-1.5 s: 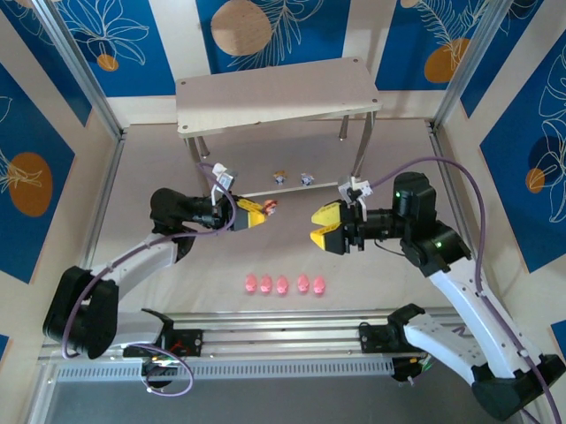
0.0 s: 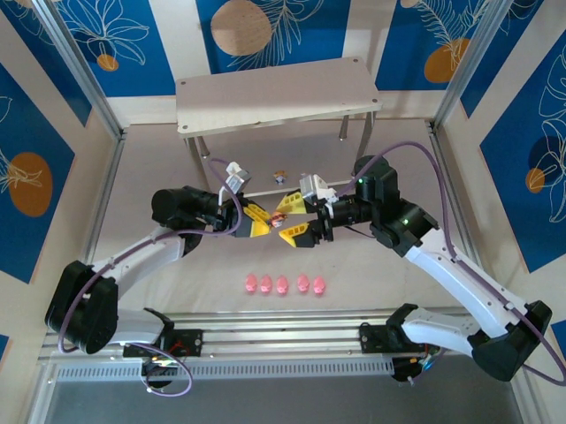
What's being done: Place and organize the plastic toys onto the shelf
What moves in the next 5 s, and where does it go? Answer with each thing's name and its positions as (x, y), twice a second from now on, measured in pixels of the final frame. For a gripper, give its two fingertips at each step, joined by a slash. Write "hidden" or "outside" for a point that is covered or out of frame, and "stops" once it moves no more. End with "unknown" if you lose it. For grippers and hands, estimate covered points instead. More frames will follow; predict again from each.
robot's left gripper: (271, 227)/(269, 229) (271, 228)/(268, 231) (271, 218)/(264, 225) (263, 187)/(261, 193) (251, 200)/(256, 209) (243, 204)/(250, 212) (245, 198)/(253, 205) (244, 195)/(252, 202) (243, 195)/(251, 202) (237, 196)/(247, 203) (202, 188)/(214, 191)
robot's right gripper: (280, 233)/(277, 212) (276, 226)/(275, 217) (277, 220)/(278, 212) (292, 210)/(294, 203) (298, 211)/(301, 205) (328, 187)/(333, 183) (332, 184)/(337, 181) (331, 173)/(335, 170) (329, 174)/(334, 171) (328, 173)/(332, 170) (277, 199)/(279, 193)

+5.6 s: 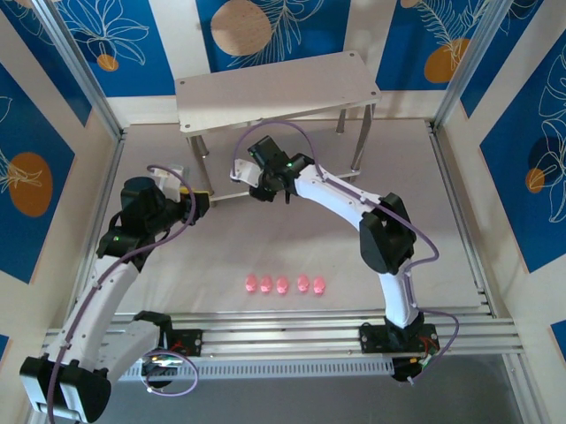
robot's right gripper: (256, 190)/(257, 184) (253, 189)/(254, 184) (250, 186)/(251, 181) (248, 184)/(250, 179) (246, 182)/(247, 177) (245, 181)/(246, 176) (245, 183)/(247, 174) (245, 183)/(247, 173) stops

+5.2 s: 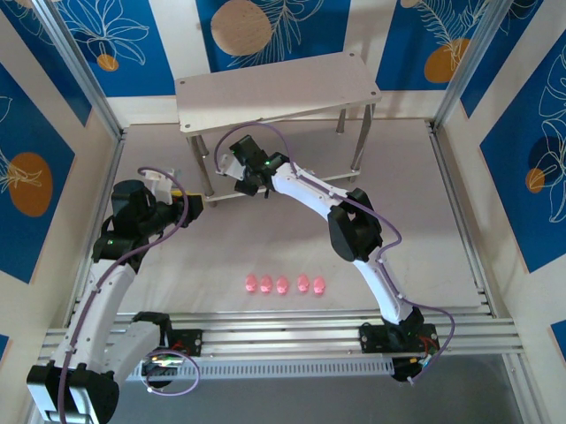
robot's left gripper: (189, 194)/(201, 196) (189, 194)/(201, 197) (190, 195)/(202, 197) (202, 199)/(206, 200) (231, 202)/(236, 204) (215, 190)/(221, 191) (201, 186)/(206, 186) (198, 188)/(204, 188) stops
robot's right gripper: (244, 185)/(249, 166) (246, 187)/(252, 166) (242, 183)/(249, 160) (324, 165)/(329, 163) (345, 180)/(351, 181) (330, 188)/(330, 188) (319, 190)/(320, 190) (316, 184)/(317, 184) (314, 178)/(315, 178) stops

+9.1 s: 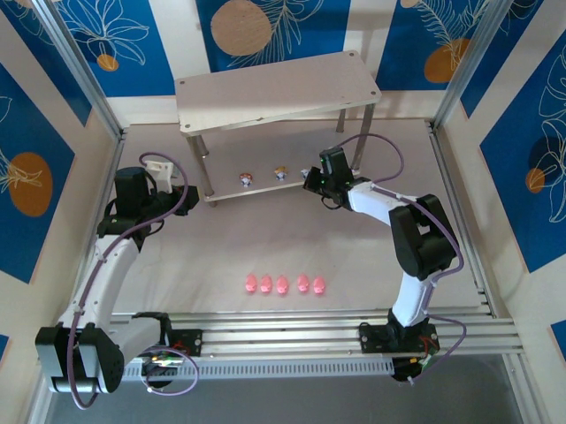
robot's left gripper: (193, 190)/(198, 190) (192, 189)/(198, 190) (192, 189)/(197, 190) (192, 189)/(197, 189) (192, 189)/(197, 189) (192, 189)/(197, 189) (190, 189)/(198, 189) (183, 194)/(197, 193) (178, 183)/(195, 181) (180, 181)/(197, 180) (182, 179)/(199, 178)
robot's right gripper: (310, 179)/(311, 179) (309, 177)/(310, 177) (309, 178)/(310, 178) (309, 177)/(310, 177) (310, 177)/(310, 177) (311, 177)/(312, 177) (323, 176)/(329, 178) (362, 167)/(380, 174) (363, 155)/(380, 162) (359, 142)/(374, 148) (360, 141)/(364, 142)

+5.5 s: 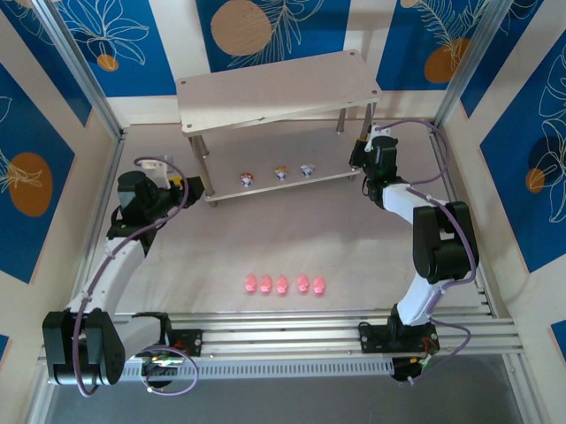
two-tier wooden shelf: (279, 125) (279, 130) (280, 134) stops
gray-haired figurine: (308, 170) (306, 179) (305, 186) stops
robot's left gripper: (184, 178)/(201, 178) (185, 179)/(201, 178) (183, 180)/(200, 180) (183, 184)/(200, 185) (184, 187)/(200, 188) (179, 188)/(195, 189) (210, 208)/(225, 212) (206, 216)/(223, 220) (208, 215)/(224, 219) (206, 212)/(222, 215) (205, 211)/(221, 214)
robot's right gripper: (362, 142)/(363, 142) (362, 153)/(364, 153) (364, 166)/(365, 166) (365, 169)/(367, 169) (359, 169)/(372, 172) (362, 164)/(384, 169) (323, 216)/(341, 214) (320, 287)/(337, 285) (313, 287)/(331, 286) (313, 286)/(328, 285) (320, 286)/(324, 286)

